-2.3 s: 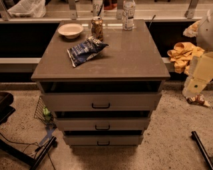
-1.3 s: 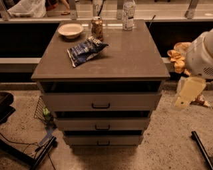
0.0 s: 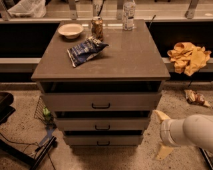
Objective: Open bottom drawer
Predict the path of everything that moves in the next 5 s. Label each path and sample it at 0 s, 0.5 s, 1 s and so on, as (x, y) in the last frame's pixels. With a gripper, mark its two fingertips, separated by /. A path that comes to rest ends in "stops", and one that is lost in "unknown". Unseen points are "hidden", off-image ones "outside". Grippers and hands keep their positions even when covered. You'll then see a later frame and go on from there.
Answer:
white robot gripper with yellow fingers: (154, 111)/(156, 158) (152, 115)/(153, 162) (150, 119)/(150, 165) (148, 123)/(147, 168) (146, 126)/(144, 168) (144, 130)/(141, 169) (137, 132)/(134, 167) (136, 132)/(134, 167) (129, 132)/(128, 165) (124, 132)/(123, 164) (121, 132)/(121, 162)

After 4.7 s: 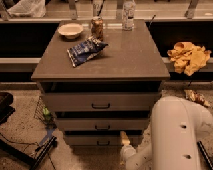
white robot gripper with yellow fingers: (122, 132)/(121, 163) (121, 132)/(121, 162) (121, 131)/(120, 159) (121, 131)/(121, 157) (121, 131)/(121, 155) (119, 132)/(119, 152) (118, 133)/(118, 149) (118, 136)/(119, 148) (120, 140)/(120, 150) (121, 141)/(121, 151) (121, 141)/(121, 151)

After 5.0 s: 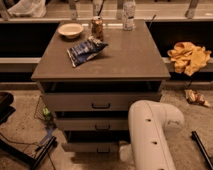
gray drawer with black handle: (103, 143) (103, 145) (103, 146) (103, 146) (103, 147) (103, 148) stops
white robot gripper with yellow fingers: (121, 141)/(121, 151) (123, 145)/(124, 154) (125, 147)/(126, 156) (126, 148)/(126, 157) (127, 150)/(127, 158) (127, 151)/(128, 160) (128, 152)/(128, 161) (133, 158)/(133, 166) (136, 160)/(136, 166) (136, 158)/(136, 164) (135, 154)/(135, 160)

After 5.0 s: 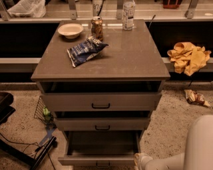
gray drawer with black handle: (103, 149) (103, 149) (103, 149) (103, 149) (103, 149) (103, 150) (103, 151) (102, 154) (102, 157) stops
white robot gripper with yellow fingers: (135, 154)/(135, 160) (132, 151)/(131, 156) (128, 148)/(128, 153) (124, 146)/(124, 150) (117, 142)/(117, 146) (117, 144)/(117, 148) (116, 150)/(116, 154) (118, 155)/(118, 158) (123, 165)/(123, 169) stops

